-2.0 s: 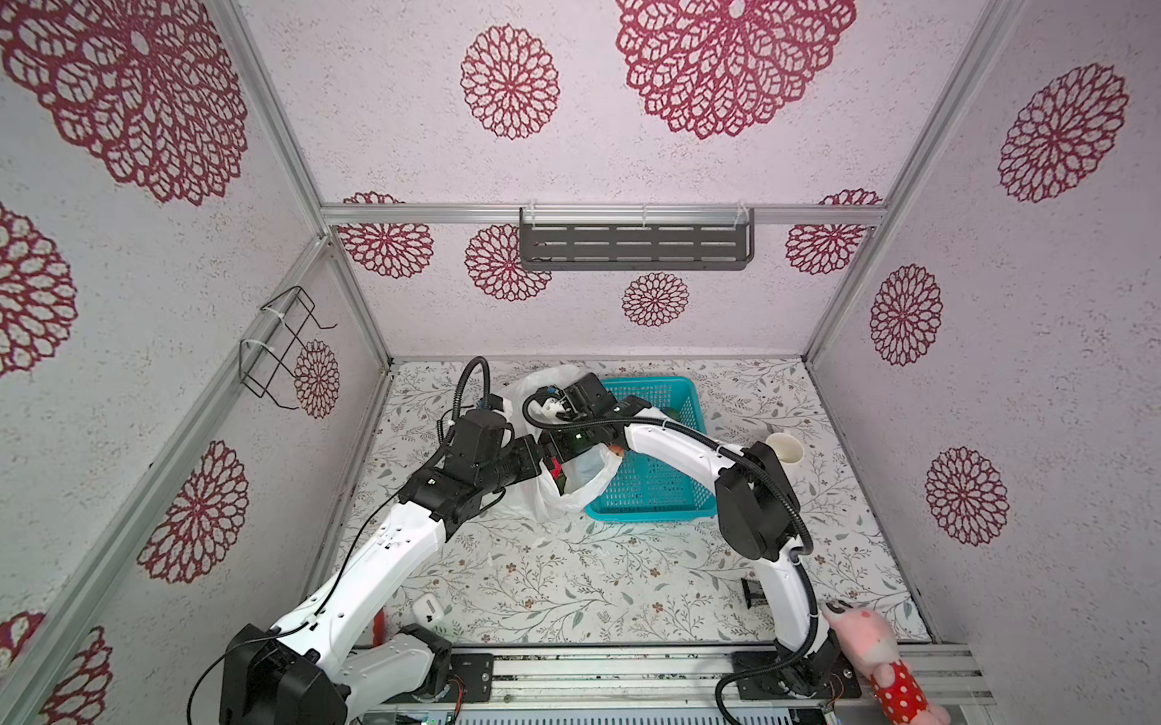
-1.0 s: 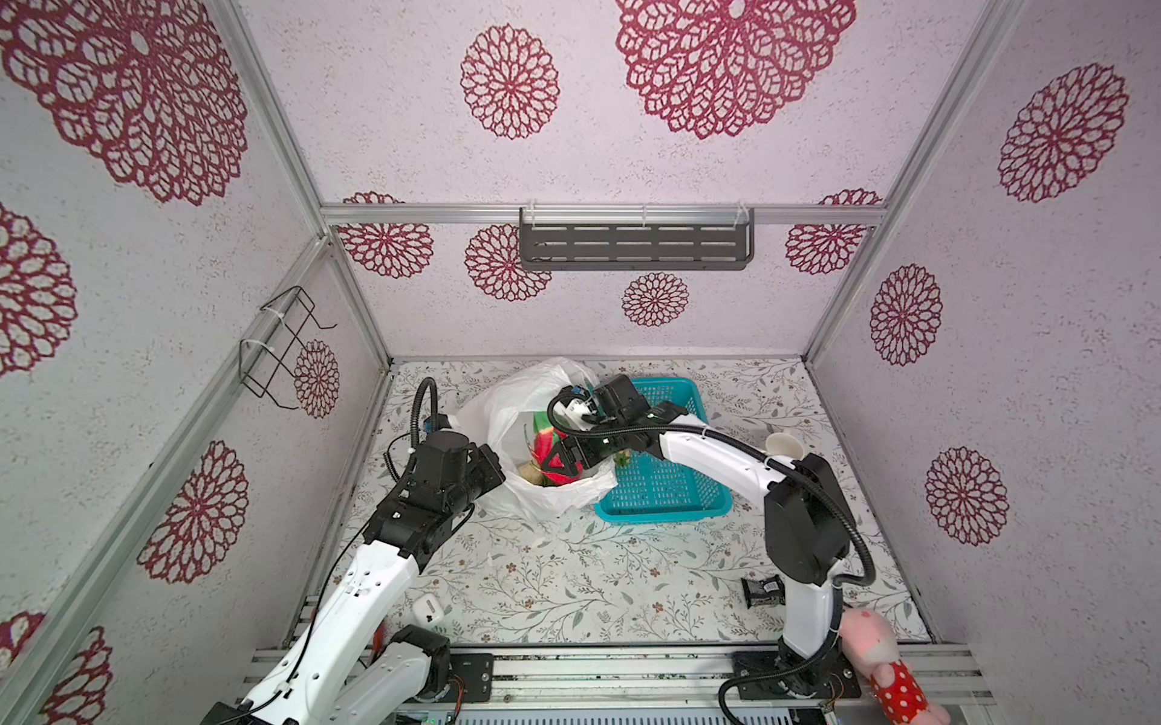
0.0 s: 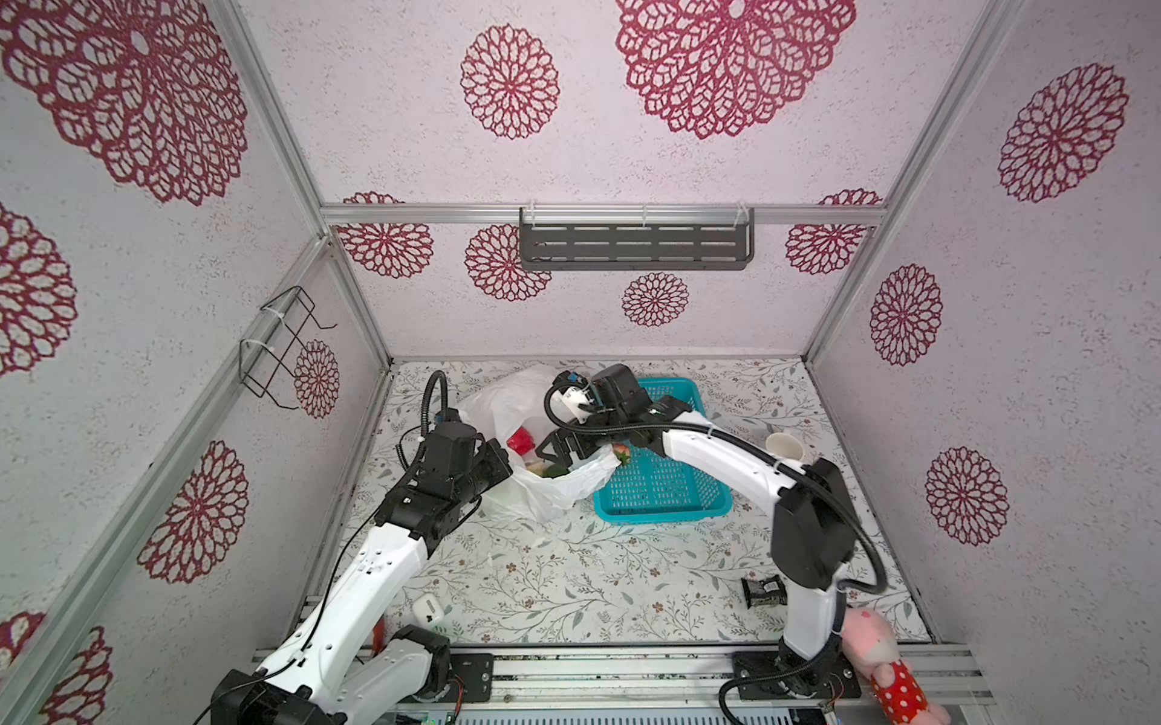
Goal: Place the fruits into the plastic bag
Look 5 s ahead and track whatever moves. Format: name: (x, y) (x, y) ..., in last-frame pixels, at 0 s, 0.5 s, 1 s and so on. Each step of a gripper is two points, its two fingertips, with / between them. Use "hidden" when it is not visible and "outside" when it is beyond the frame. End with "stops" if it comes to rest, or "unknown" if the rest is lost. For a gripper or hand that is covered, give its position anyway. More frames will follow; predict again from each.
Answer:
small red-orange fruit: (620, 451) (620, 450) (616, 443) hidden hidden hidden (550, 433) hidden hidden hidden hidden
green fruit: hidden hidden hidden hidden hidden hidden hidden (671, 424) (671, 424) (674, 448) (677, 454)
robot's right gripper: (539, 451)/(567, 432) (622, 411)/(656, 411) (608, 459)/(627, 459) (619, 451)/(630, 451) (606, 438)/(635, 436) (621, 452)/(637, 450) (546, 443)/(558, 435) (536, 462)/(565, 444) (638, 378)/(677, 380) (623, 411)/(658, 412) (620, 422)/(645, 420)

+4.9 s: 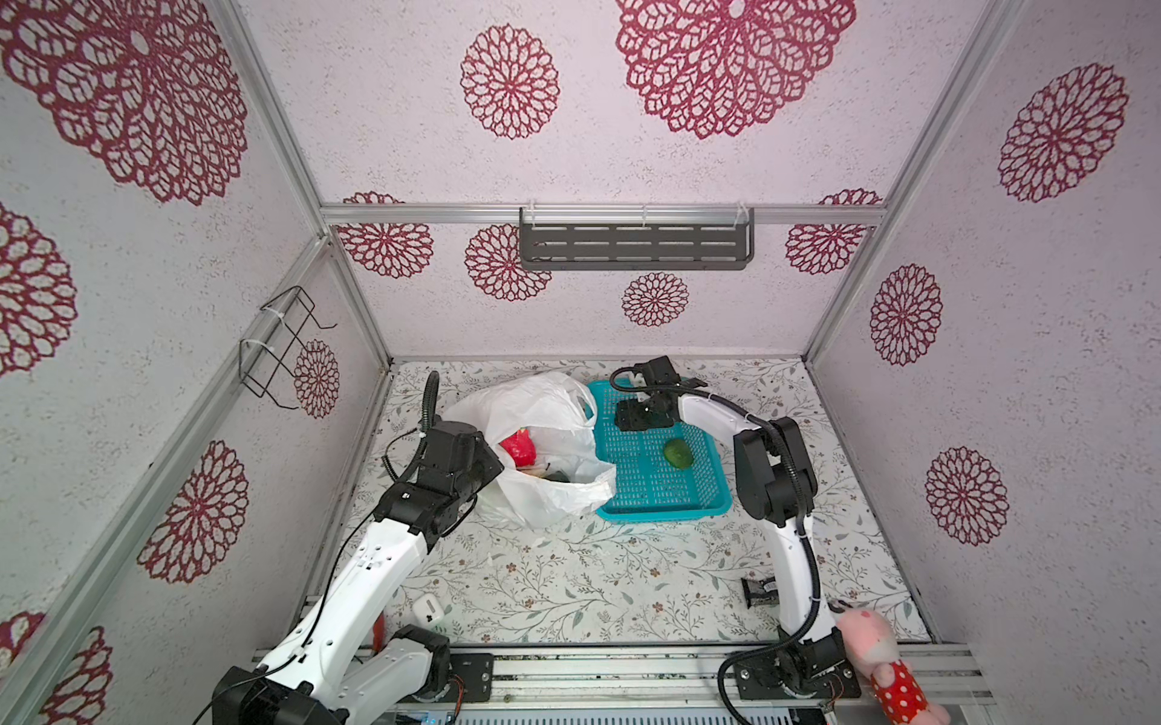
dark avocado: (629, 417) (633, 425) (632, 429) (631, 433) (630, 431) (640, 440) (559, 435) (538, 448) (524, 460) stops
robot's right gripper: (618, 421)/(647, 419) (626, 427)/(648, 425) (546, 462)/(562, 449) (612, 414)/(646, 411) (619, 432)/(651, 433) (630, 439)/(645, 439) (554, 441)/(564, 432) (511, 437)/(523, 432) (527, 423)/(541, 418) (632, 405)/(661, 408) (653, 455)/(688, 459)

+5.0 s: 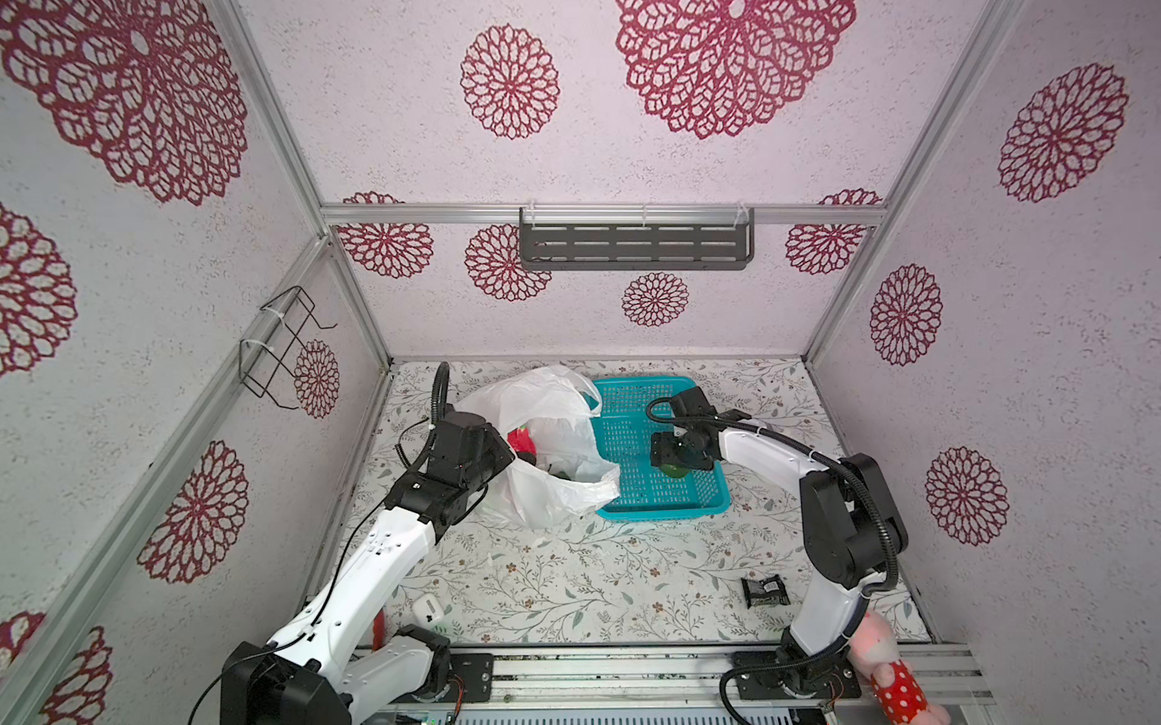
white plastic bag: (539, 448) (539, 448) (539, 448) (537, 448) (535, 449) (533, 449) (532, 449) (531, 440) (530, 427) (533, 414) (544, 426)
green fruit: (673, 464) (670, 460) (668, 457) (554, 436) (524, 445) (517, 457) (519, 458) hidden hidden hidden hidden
robot's left gripper: (502, 445)/(503, 445) (505, 446)/(506, 446) (506, 447)/(506, 446) (504, 445)/(505, 444) (493, 443)/(493, 443) (491, 444)/(492, 444) (493, 446)/(493, 446) (493, 446)/(494, 445) (508, 424)/(509, 423) (538, 398)/(539, 398) (537, 412)/(552, 403)
robot's right gripper: (653, 457)/(687, 460) (649, 465)/(679, 468) (651, 461)/(666, 461) (546, 438)/(557, 430) (506, 455)/(524, 440) (580, 446)/(599, 422) (579, 508)/(599, 480) (588, 458)/(589, 457) (548, 367)/(549, 366) (563, 348)/(564, 347) (597, 373)/(621, 362)

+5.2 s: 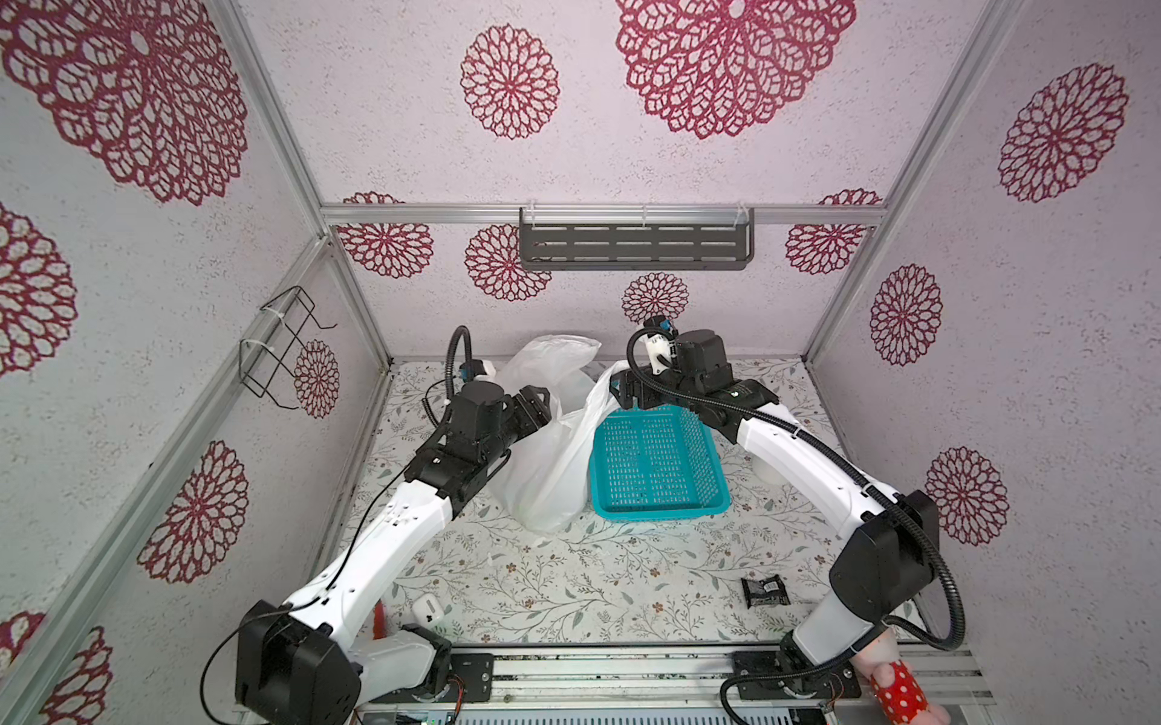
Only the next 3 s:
robot's left gripper: (516, 409)/(546, 392) (399, 445)/(438, 406) (356, 501)/(398, 466) (362, 485)/(403, 455) (366, 504)/(409, 475) (366, 478)/(408, 451) (391, 460)/(435, 444)
robot's right gripper: (606, 383)/(641, 374) (662, 420)/(702, 418) (742, 454)/(791, 465) (742, 445)/(791, 453) (733, 457)/(782, 458) (749, 454)/(796, 459) (749, 453)/(795, 458)

